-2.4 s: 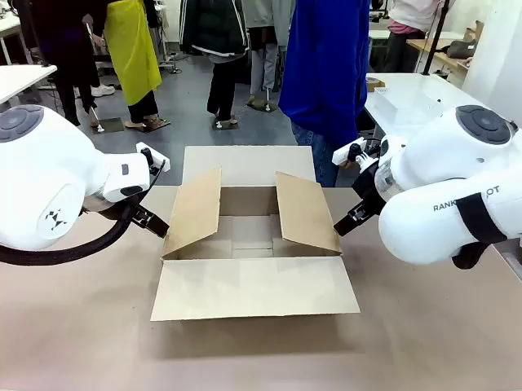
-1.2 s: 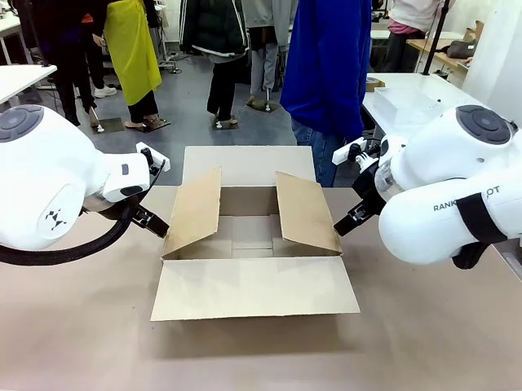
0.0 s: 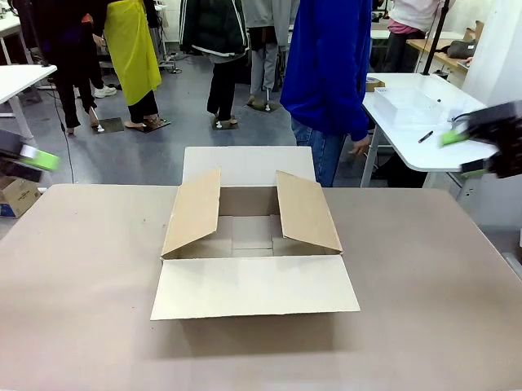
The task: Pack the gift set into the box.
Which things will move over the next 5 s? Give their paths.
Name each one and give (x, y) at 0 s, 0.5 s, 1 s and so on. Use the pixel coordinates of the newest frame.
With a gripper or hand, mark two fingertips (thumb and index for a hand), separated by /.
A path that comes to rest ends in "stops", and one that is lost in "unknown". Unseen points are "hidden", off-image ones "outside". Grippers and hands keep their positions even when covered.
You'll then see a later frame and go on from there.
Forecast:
black pen: (425, 137) (425, 137) (426, 132) (428, 110) hidden hidden hidden hidden hidden hidden hidden
hand on the left: (367, 150)/(359, 156) (404, 141)/(403, 145) (433, 131)/(438, 130) (432, 112)/(436, 107) (428, 100)/(432, 97) outside outside outside outside (424, 68)/(429, 69) outside
robot's left gripper: (42, 165)/(34, 177) outside outside outside (104, 146)/(77, 184) (190, 170)/(147, 202) (183, 166)/(141, 200) (238, 168)/(185, 179) (249, 202)/(201, 204) (251, 222)/(206, 224) (244, 215)/(200, 213)
robot's right gripper: (464, 168)/(448, 137) outside outside outside (380, 167)/(355, 143) (323, 209)/(290, 196) stops

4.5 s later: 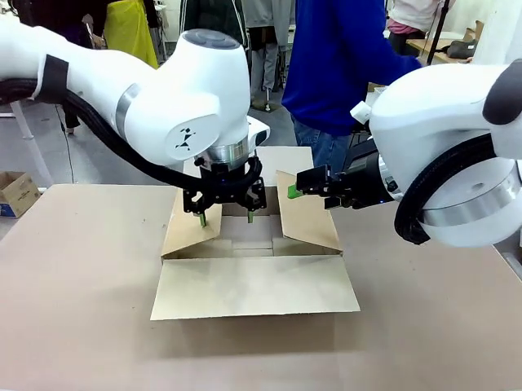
robot's left gripper: (251, 222)/(206, 224) (244, 215)/(200, 213) (233, 201)/(192, 191) (224, 210)/(185, 197) (202, 198)/(161, 185) (179, 188)/(136, 183) (153, 188)/(112, 191) (155, 201)/(119, 209) (152, 197)/(114, 204) stops
robot's right gripper: (324, 206)/(290, 193) (324, 206)/(290, 193) (324, 206)/(290, 193) (324, 206)/(290, 193) (324, 206)/(290, 193) (324, 206)/(290, 193) (324, 206)/(290, 193) (324, 206)/(290, 193) (320, 206)/(283, 196) (320, 186)/(277, 185) (294, 199)/(254, 204)

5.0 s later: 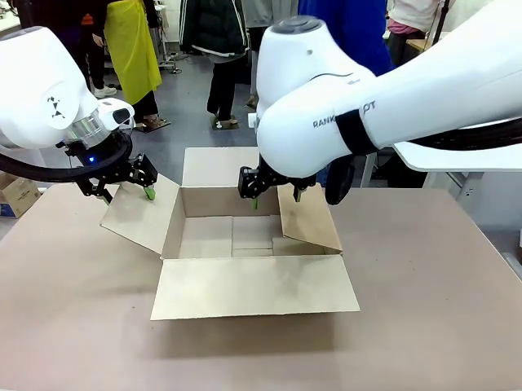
clear plastic basket: hidden hidden hidden hidden hidden hidden (351, 110) (340, 112) (327, 115) (293, 116) (254, 137)
grey zippered pouch: hidden hidden hidden hidden hidden hidden hidden hidden (325, 107) (300, 109) (264, 126)
white power bank: hidden hidden hidden hidden hidden hidden hidden hidden (307, 120) (274, 119) (231, 141)
hand on the left: outside outside outside outside outside outside (321, 90)/(328, 103) (306, 92)/(309, 106) (286, 93)/(286, 111) (251, 92)/(241, 105) (205, 110)/(193, 117)
robot's right gripper: (294, 199)/(254, 204) (308, 197)/(270, 210) (322, 187)/(286, 202) (348, 169)/(308, 181) (391, 186)/(347, 184) stops

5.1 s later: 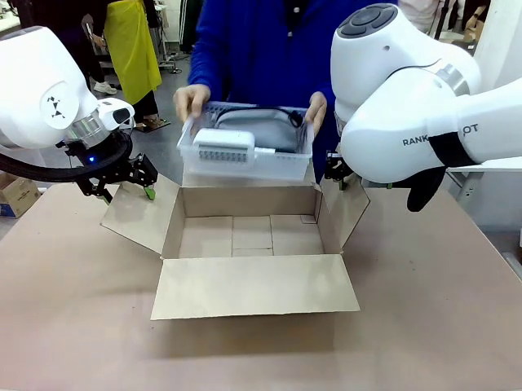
clear plastic basket: (247, 143) (245, 210) (249, 229) stops
grey zippered pouch: (257, 130) (251, 197) (254, 221) stops
black pen: hidden (193, 209) (196, 235) (197, 239) (197, 239) (197, 239) (197, 239) (197, 239) (197, 239) hidden hidden
white power bank: (223, 147) (221, 231) (225, 250) stops
hand on the left: (196, 115)/(184, 121) (185, 183)/(175, 199) (205, 186)/(191, 203) (220, 160)/(208, 171) (210, 164)/(201, 174) (201, 168)/(194, 177) (192, 172)/(187, 181) (183, 176)/(180, 184) (127, 153)/(148, 169) (202, 168)/(204, 200) (194, 165)/(203, 199)
hand on the right: (308, 121)/(314, 134) (305, 191)/(316, 203) (296, 185)/(304, 201) (285, 152)/(289, 173) (293, 158)/(297, 176) (301, 165)/(305, 179) (309, 171)/(313, 181) (316, 178)/(321, 184) (347, 147)/(360, 173) (298, 175)/(293, 201) (314, 168)/(306, 188)
robot's left gripper: (152, 198)/(114, 204) (152, 198)/(114, 204) (152, 198)/(114, 204) (152, 198)/(114, 204) (135, 148)/(107, 167) (25, 144)/(32, 187) (40, 120)/(44, 162) (38, 127)/(42, 169) stops
robot's right gripper: (387, 186)/(344, 185) (387, 186)/(344, 185) (387, 186)/(344, 185) (387, 186)/(344, 185) (381, 170)/(337, 164) (381, 170)/(337, 164) (378, 163)/(335, 153) (392, 173)/(353, 151) (445, 182)/(442, 140) (447, 184)/(444, 142) (452, 184)/(451, 140)

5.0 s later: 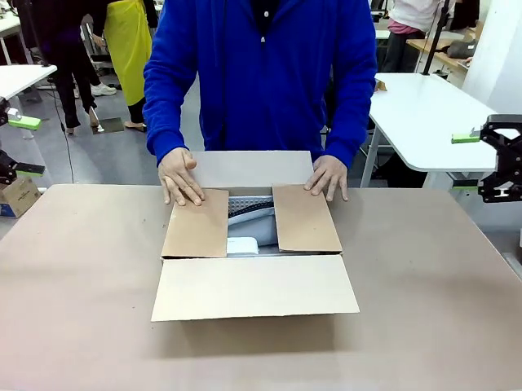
brown cardboard box: (254, 239) (254, 246) (253, 245) (257, 243) (258, 250) (249, 249) stops
hand on the left: (194, 165)/(203, 199) (172, 217)/(168, 235) (168, 237)/(160, 275) (197, 216)/(174, 243) (214, 189)/(188, 204) (225, 183)/(199, 197) (223, 183)/(198, 204) stops
hand on the right: (314, 168)/(306, 188) (305, 175)/(314, 190) (288, 189)/(303, 189) (285, 201)/(298, 205) (306, 225)/(319, 239) (298, 221)/(313, 243) (293, 194)/(308, 216) (292, 189)/(308, 210) stops
robot's left gripper: (38, 127)/(42, 169) (38, 127)/(42, 169) (38, 127)/(42, 169) (38, 127)/(42, 169) (38, 127)/(42, 169) (38, 127)/(42, 169) (101, 134)/(102, 166) (151, 146)/(152, 166) (207, 152)/(205, 149) (217, 201)/(220, 179) (220, 225)/(226, 200)
robot's right gripper: (452, 184)/(451, 140) (452, 184)/(450, 141) (452, 184)/(450, 141) (452, 184)/(450, 141) (452, 184)/(450, 141) (452, 184)/(450, 141) (386, 177)/(381, 144) (332, 201)/(327, 181) (293, 215)/(294, 225) (284, 196)/(285, 218) (278, 190)/(278, 217)

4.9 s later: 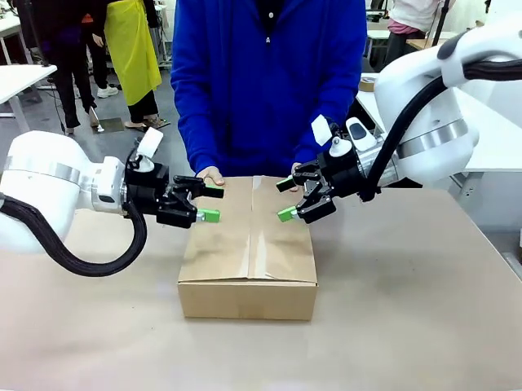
brown tape roll: (369, 84) (369, 84) (369, 84) (369, 84) (369, 84) (369, 84) (369, 84) (373, 83) (367, 91) (323, 112) (279, 120)
hand on the left: (223, 183)/(197, 205) (223, 183)/(197, 204) (223, 183)/(197, 204) (222, 183)/(198, 202) (221, 180)/(199, 195) outside outside (320, 164)/(313, 171) (341, 132)/(335, 144) (312, 115)/(305, 129) (263, 107)/(257, 112)
hand on the right: (293, 189)/(308, 209) (293, 189)/(308, 209) (293, 189)/(308, 209) (293, 188)/(308, 206) (296, 185)/(308, 196) (314, 171)/(323, 178) (332, 160)/(338, 165) outside (366, 84)/(380, 83) (321, 93)/(336, 101) (277, 98)/(288, 115)
robot's left gripper: (219, 218)/(224, 193) (222, 240)/(231, 211) (225, 246)/(231, 217) stops
robot's right gripper: (278, 190)/(279, 216) (278, 206)/(276, 229) stops

